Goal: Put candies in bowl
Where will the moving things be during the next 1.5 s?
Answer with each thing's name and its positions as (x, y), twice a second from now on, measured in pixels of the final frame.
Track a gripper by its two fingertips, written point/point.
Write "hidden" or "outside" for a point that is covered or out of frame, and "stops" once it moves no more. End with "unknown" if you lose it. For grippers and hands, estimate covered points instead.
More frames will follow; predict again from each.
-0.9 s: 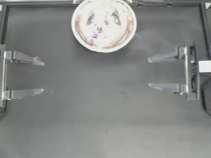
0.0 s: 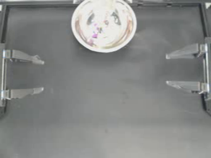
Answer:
right gripper: (167, 57)/(167, 82) (167, 58)/(168, 83) (168, 58)/(168, 84) (170, 59)/(171, 84)

